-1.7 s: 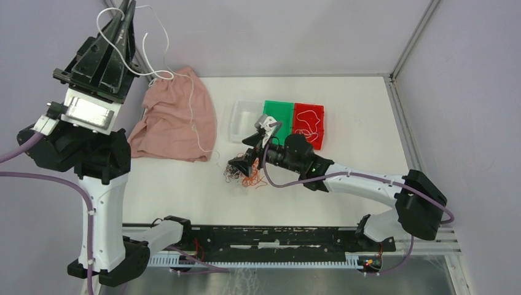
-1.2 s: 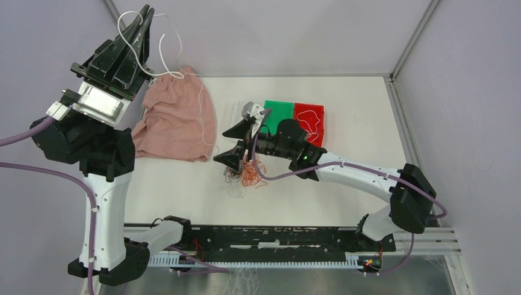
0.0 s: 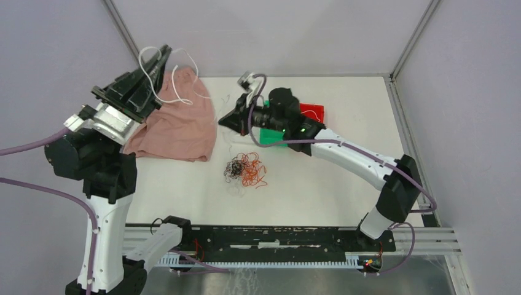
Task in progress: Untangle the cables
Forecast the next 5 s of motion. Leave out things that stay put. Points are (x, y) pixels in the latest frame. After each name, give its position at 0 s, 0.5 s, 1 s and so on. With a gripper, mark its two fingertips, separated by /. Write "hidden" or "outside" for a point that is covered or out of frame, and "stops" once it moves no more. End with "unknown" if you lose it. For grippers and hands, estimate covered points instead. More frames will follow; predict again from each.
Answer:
long white cable: (204, 91) (255, 82) (307, 73) (326, 80) (320, 98) (311, 116) (309, 125) stops
robot's left gripper: (170, 44)/(170, 44) (231, 99)/(242, 118) (224, 124)/(236, 147) (217, 129)/(230, 152) stops
robot's right gripper: (220, 119)/(220, 119) (251, 70)/(251, 70) (300, 47)/(300, 47) (327, 48)/(327, 48) (319, 64)/(319, 64) (304, 90)/(304, 90) (304, 108)/(304, 108) (303, 119)/(303, 119) (298, 115)/(308, 114) (300, 108)/(310, 106) (303, 133)/(303, 133)

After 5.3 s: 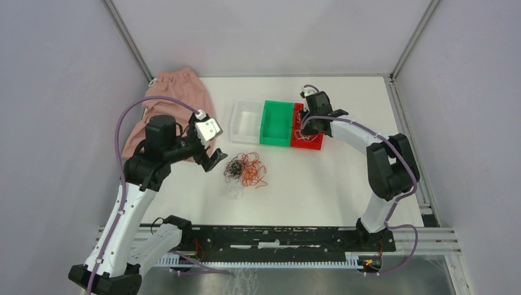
thin white cable: (233, 190) (233, 190) hidden hidden (233, 183) (232, 168) (231, 159) (285, 111) (309, 116) (310, 119) (309, 121)
robot's left gripper: (213, 131)/(227, 154) (214, 141)/(227, 162) (201, 139)/(216, 155) (201, 139)/(216, 155) (201, 138)/(216, 155) (212, 147)/(221, 170) (218, 151)/(225, 175) (214, 148)/(223, 173) stops
robot's right gripper: (303, 131)/(303, 131) (291, 117)/(301, 114) (237, 189)/(243, 177) (229, 194)/(234, 186) (233, 183)/(233, 183) (237, 155)/(237, 155) (230, 144)/(230, 144) (287, 98)/(287, 98) (318, 104)/(318, 104) (306, 112)/(306, 112) (301, 116)/(310, 115)

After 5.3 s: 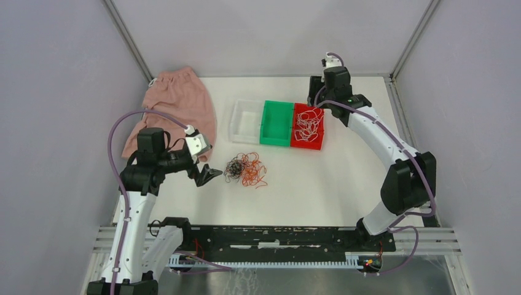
robot's left gripper: (212, 147)/(222, 171) (212, 147)/(222, 171) (212, 146)/(222, 170) (212, 146)/(222, 170) (210, 146)/(221, 168) (205, 141)/(219, 161) (205, 145)/(220, 161) (205, 146)/(220, 163) (208, 149)/(221, 166) stops
robot's right gripper: (310, 98)/(324, 99) (318, 115)/(325, 115) (313, 121)/(317, 121) (313, 126)/(317, 125) (298, 112)/(315, 109) (287, 117)/(309, 115) (259, 163)/(271, 160) (260, 175)/(260, 175) (260, 166)/(261, 166) (258, 179)/(269, 176) (258, 174)/(263, 174)

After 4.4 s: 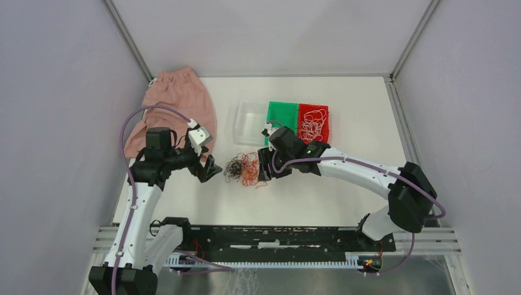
orange cable: (251, 166) (251, 166) (251, 166) (250, 169) (246, 172) (244, 173) (241, 172) (235, 165) (230, 158) (228, 154) (225, 139)
orange cable: (254, 174) (254, 174) (254, 174) (253, 175) (249, 178) (246, 179) (244, 179) (242, 180) stops
black cable: (234, 170) (234, 170) (234, 170) (234, 173) (235, 183) (234, 186) (232, 186) (229, 183) (226, 179) (226, 179) (228, 176)
robot's left gripper: (209, 151)/(222, 169) (208, 150)/(221, 168) (208, 150)/(221, 169) (208, 151)/(221, 171) (215, 151)/(225, 171) (233, 156)/(237, 176) (237, 155)/(237, 155) (230, 129)/(230, 129) (228, 123)/(228, 123) (227, 116)/(227, 116) (228, 99)/(228, 99)
robot's right gripper: (259, 178)/(271, 175) (257, 176)/(263, 175) (262, 169)/(262, 169) (253, 157)/(253, 157) (240, 148)/(240, 148) (234, 150)/(234, 150) (235, 150)/(235, 150) (252, 147)/(261, 139) (235, 146)/(244, 137) (219, 147)/(229, 139) (217, 154)/(227, 148)

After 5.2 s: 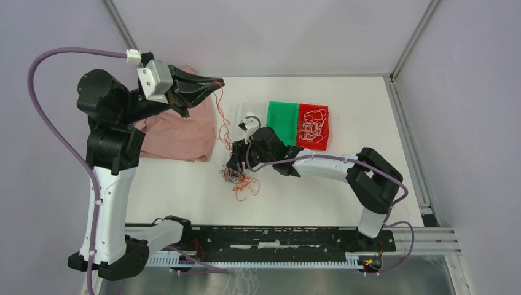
orange cable: (224, 128) (213, 105) (196, 60) (199, 105) (217, 123) (215, 138) (219, 128) (241, 112) (273, 88) (277, 92) (279, 95)
robot's left gripper: (224, 81)/(224, 81) (206, 43)/(206, 43) outside (191, 42)/(191, 42) (215, 89)/(215, 89) (215, 97)/(215, 97) (216, 98)/(216, 98) (206, 96)/(223, 130) (206, 110)/(222, 141) stops
robot's right gripper: (227, 165)/(238, 159) (242, 175)/(254, 171) (247, 176)/(256, 173) (239, 153)/(253, 144) (233, 146)/(242, 126) (212, 149)/(213, 127) (204, 135)/(204, 134) (246, 97)/(246, 97) (274, 86)/(274, 86) (277, 84)/(277, 84) (280, 88)/(280, 88)

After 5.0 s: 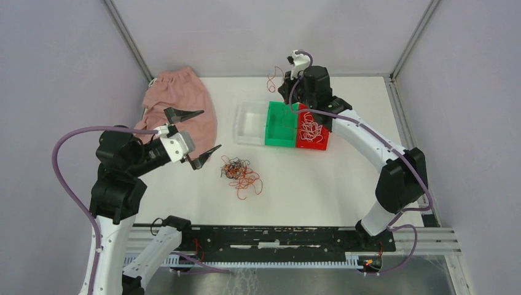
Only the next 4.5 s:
orange cable: (279, 95) (282, 110) (282, 118) (282, 122) (282, 124) (282, 124) hidden (282, 124) stops
orange cable: (244, 180) (244, 180) (244, 180) (244, 180) (244, 180) (244, 180) (244, 180) (244, 180) (242, 177) (241, 170)
robot's left gripper: (206, 112)/(221, 143) (206, 112)/(222, 143) (206, 113)/(222, 143) (207, 113)/(222, 144) (207, 113)/(222, 144) (207, 114)/(222, 145) (212, 124)/(225, 152) (210, 128)/(224, 156) (211, 132)/(224, 160) (222, 146)/(230, 174)
robot's right gripper: (280, 88)/(280, 88) (287, 106)/(287, 106) (290, 118)/(290, 118) (281, 123)/(290, 121) (280, 114)/(282, 113) (280, 128)/(285, 128) (259, 147)/(271, 140) (255, 184)/(265, 179) (258, 183)/(258, 183) (254, 165)/(254, 165)

